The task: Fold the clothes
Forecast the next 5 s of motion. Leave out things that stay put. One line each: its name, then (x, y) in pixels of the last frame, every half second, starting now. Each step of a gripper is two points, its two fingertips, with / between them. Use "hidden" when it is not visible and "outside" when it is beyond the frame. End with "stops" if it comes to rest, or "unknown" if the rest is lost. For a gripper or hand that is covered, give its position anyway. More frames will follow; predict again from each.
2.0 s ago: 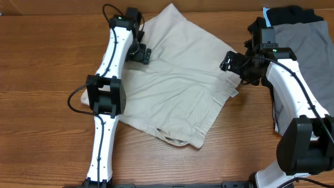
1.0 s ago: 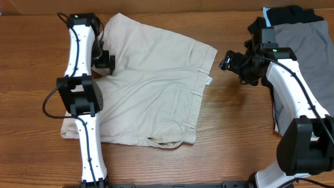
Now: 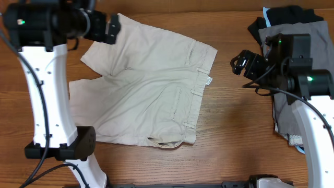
beige shorts: (142, 87) (142, 87) (142, 87) (142, 87) (142, 87) (144, 86) (150, 81) (161, 75) (165, 72) stops
robot's left gripper: (90, 20)/(121, 28) (125, 25)/(151, 37) (130, 25)/(155, 38) (129, 25)/(154, 37) (129, 24)/(154, 37) (129, 23)/(154, 35) (135, 17)/(159, 31) (130, 12)/(156, 26) (96, 28)/(131, 35) (92, 73)/(124, 70) (90, 122)/(112, 107)
robot's right gripper: (231, 63)/(255, 73) (218, 62)/(237, 71) (203, 65)/(217, 71) (202, 63)/(208, 65) (208, 66)/(208, 66) (211, 64)/(211, 64) (220, 43)/(220, 43) (232, 27)/(253, 37) (246, 35)/(274, 48) (243, 81)/(272, 97) (231, 93)/(256, 109)

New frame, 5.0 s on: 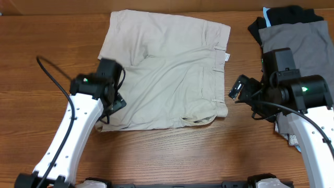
beige shorts: (165, 72) (165, 72) (165, 72) (165, 72) (165, 72) (166, 73) (169, 74) (178, 80) (179, 90) (177, 88) (178, 83)
robot's left gripper: (90, 122)/(112, 107) (101, 134)/(114, 117) (109, 130)/(109, 130) (109, 130)/(109, 130) (110, 130)/(110, 130) (110, 128)/(110, 128) (107, 110)/(107, 110) (96, 103)/(97, 103) (93, 91)/(93, 91) (114, 66)/(114, 66) (127, 47)/(127, 46)
robot's right gripper: (231, 93)/(256, 109) (228, 92)/(252, 108) (228, 94)/(249, 107) (213, 115)/(229, 127) (208, 109)/(222, 121) (217, 116)/(217, 116) (221, 119)/(221, 119) (237, 123)/(238, 124) (241, 131)/(242, 131) (240, 112)/(240, 112) (240, 88)/(241, 88)

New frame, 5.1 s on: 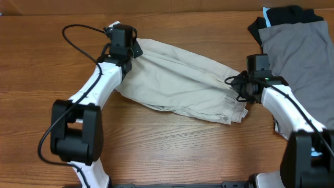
beige shorts: (178, 81) (177, 82) (176, 82) (175, 81) (173, 76) (172, 72) stops
robot's left gripper: (128, 46)/(129, 45) (118, 54)/(140, 47) (111, 56)/(136, 53) (110, 60)/(136, 58) (110, 60)/(136, 58) (110, 61)/(136, 59) (112, 61)/(137, 59) (112, 61)/(138, 60) (112, 61)/(138, 61) (120, 63)/(144, 66) (127, 79)/(145, 83)
robot's right gripper: (239, 87)/(240, 87) (239, 83)/(256, 98) (233, 97)/(253, 113) (219, 109)/(238, 124) (212, 108)/(230, 120) (213, 88)/(230, 99) (223, 81)/(242, 91) (220, 72)/(238, 80) (200, 73)/(218, 79) (197, 84)/(215, 89) (199, 82)/(218, 88)

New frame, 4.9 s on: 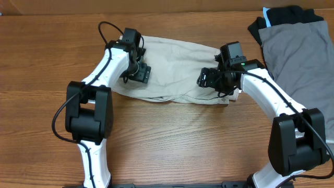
beige shorts: (172, 71) (171, 72) (170, 75) (170, 75) (168, 75) (165, 75) (188, 77) (198, 79) (195, 79) (191, 78) (175, 79)
robot's left gripper: (128, 75)/(146, 79) (122, 92)/(144, 93) (119, 96)/(142, 97) (118, 69)/(142, 68) (104, 68)/(127, 65) (109, 75)/(127, 72) (111, 75)/(127, 72) (138, 69)/(138, 69) (146, 76)/(146, 76) (143, 83)/(143, 83) (143, 83)/(144, 83)
robot's right gripper: (198, 82)/(217, 88) (211, 77)/(230, 86) (227, 74)/(247, 85) (224, 75)/(243, 83) (217, 74)/(229, 82) (219, 82)/(219, 83) (256, 74)/(257, 75) (249, 69)/(250, 70) (245, 68)/(246, 68) (242, 65)/(243, 66) (182, 66)/(184, 66)

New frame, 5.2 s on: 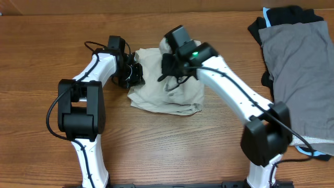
beige shorts: (168, 79) (164, 79) (160, 78) (157, 79) (155, 79) (153, 79) (154, 79) (143, 69) (103, 51) (80, 44) (73, 45)
robot's left gripper: (144, 82)/(144, 82) (143, 83)/(143, 83) (117, 67)/(131, 63) (87, 45)/(103, 38) (103, 58)/(122, 55) (117, 80)/(136, 79) (133, 84)/(137, 84) (129, 76)/(129, 76) (87, 68)/(87, 68) (79, 61)/(78, 60) (74, 57)/(74, 56)
robot's right gripper: (167, 69)/(169, 69) (159, 72)/(160, 72) (153, 70)/(157, 71) (117, 86)/(139, 84) (191, 49)/(212, 58) (219, 49)/(240, 61) (219, 50)/(241, 61) (221, 53)/(243, 64) stops

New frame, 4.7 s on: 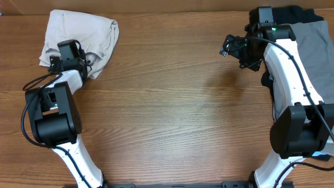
beige shorts: (78, 43) (69, 46) (63, 49) stops
robot's left gripper: (77, 57)/(77, 57) (71, 62)/(71, 62) (57, 66)/(57, 63) (49, 57)/(58, 36) (21, 50)/(45, 31) (32, 67)/(56, 48) (40, 79)/(63, 60) stops
robot's right gripper: (221, 52)/(243, 63) (222, 53)/(243, 64) (222, 51)/(243, 62) (222, 49)/(243, 60) (234, 35)/(259, 48) (254, 30)/(283, 43) (247, 34)/(280, 37) (244, 70)/(276, 66) (233, 104)/(259, 99) (232, 106)/(258, 101) (233, 108)/(259, 104)

